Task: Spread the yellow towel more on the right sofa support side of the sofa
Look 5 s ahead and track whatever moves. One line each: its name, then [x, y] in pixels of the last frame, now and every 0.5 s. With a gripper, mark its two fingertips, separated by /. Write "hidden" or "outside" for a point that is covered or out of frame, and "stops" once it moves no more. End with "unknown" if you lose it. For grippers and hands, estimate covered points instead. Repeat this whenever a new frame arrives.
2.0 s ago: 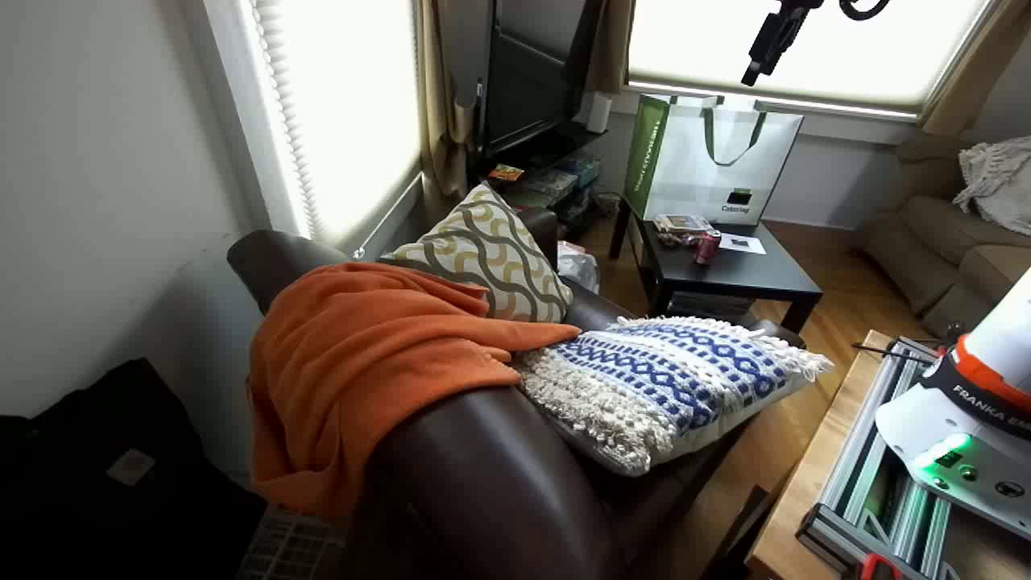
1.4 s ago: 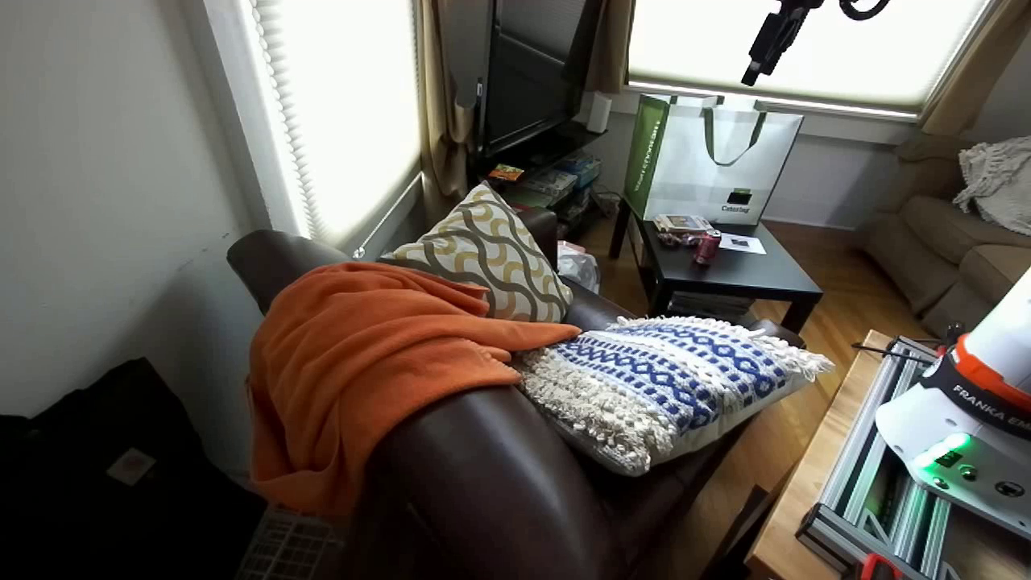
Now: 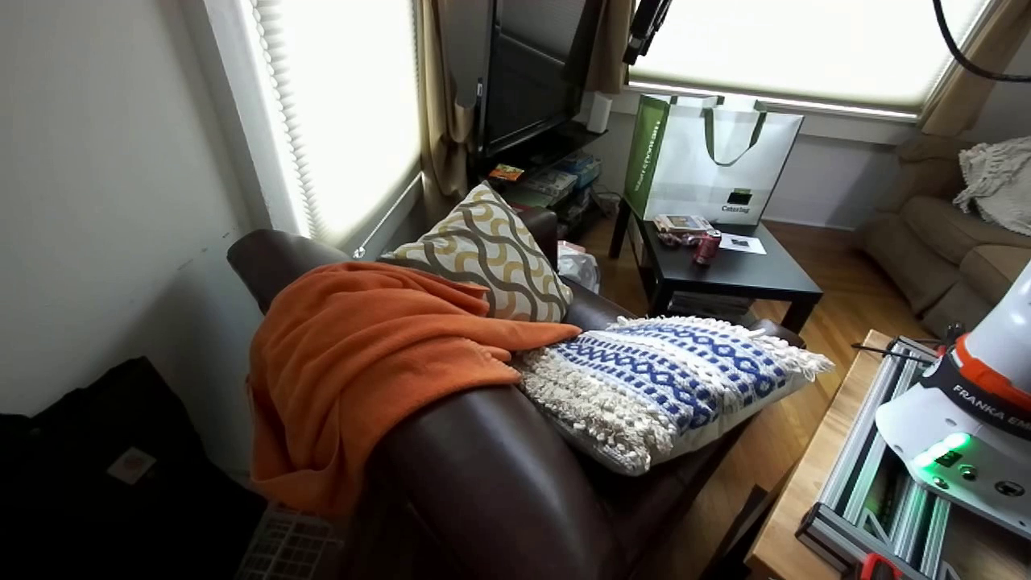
gripper: [643, 53]/[632, 63] [566, 92]/[561, 107] [524, 142]/[524, 165] [525, 135]/[524, 158] [510, 157]/[511, 180] [487, 205]/[489, 227] [466, 234]/[469, 256] [458, 257]/[461, 278] [454, 270]/[456, 283] stops

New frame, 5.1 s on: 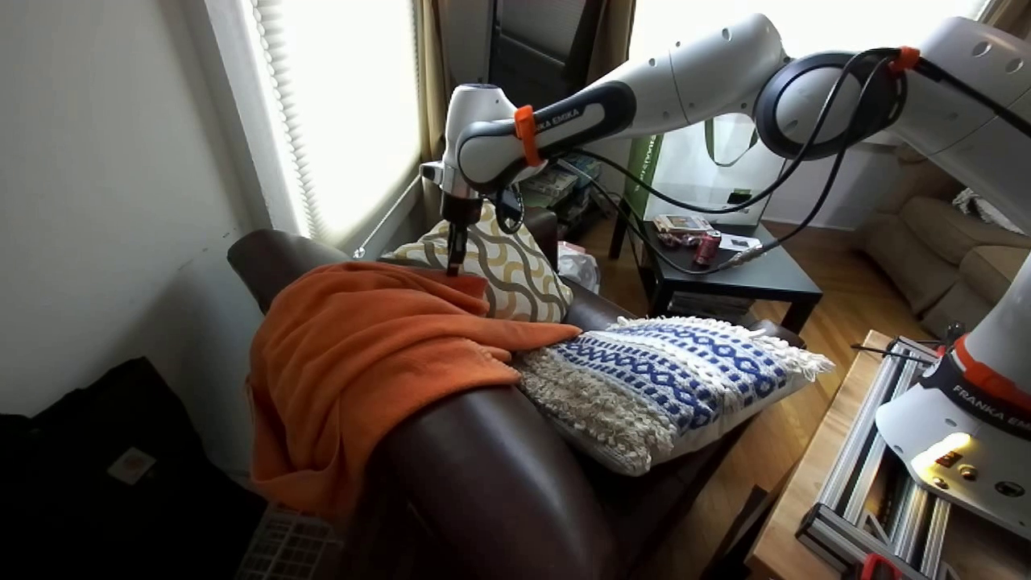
orange fleece towel: [371, 361] [371, 346] [372, 331] [372, 324] [372, 317] [367, 313] [357, 317] [353, 325] [356, 336] stops
gripper: [453, 273]/[453, 274] [426, 190]/[426, 190] [406, 144]/[406, 145] [406, 144]/[406, 145] [379, 114]/[379, 115] [361, 104]/[362, 105] [322, 103]/[323, 104] [315, 116]/[316, 117] [335, 137]/[335, 138] [360, 166]/[360, 167] [385, 173]/[386, 174]

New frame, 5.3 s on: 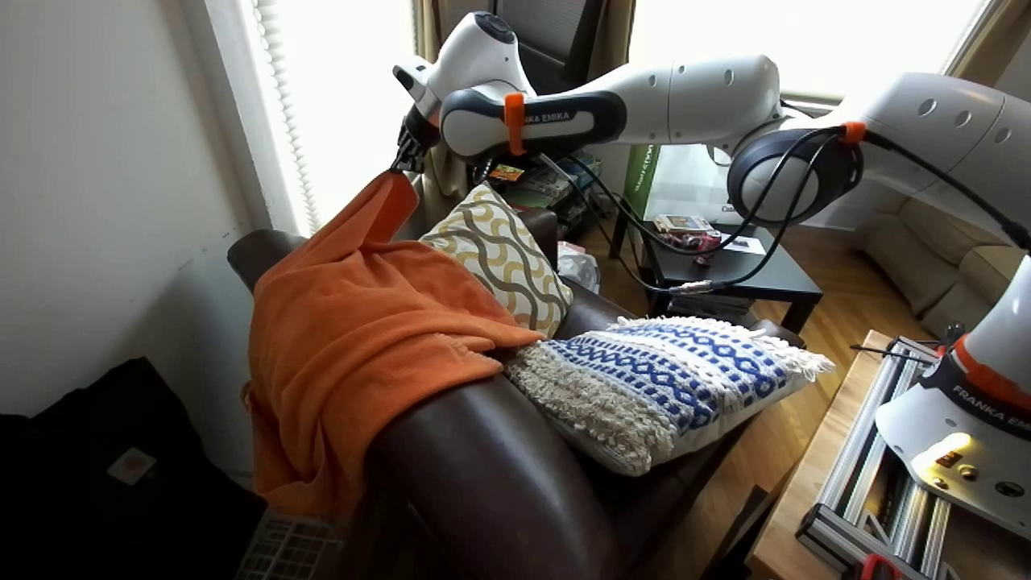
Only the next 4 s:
orange fleece towel: [362, 343] [357, 324] [355, 313] [355, 317] [352, 324] stops
gripper: [395, 169]/[395, 171] [429, 164]/[429, 165] [458, 164]/[458, 165] [455, 171]/[454, 172] [442, 158]/[440, 175] [419, 159]/[421, 182] [447, 164]/[448, 178] [466, 180]/[450, 189] [485, 181]/[459, 190]

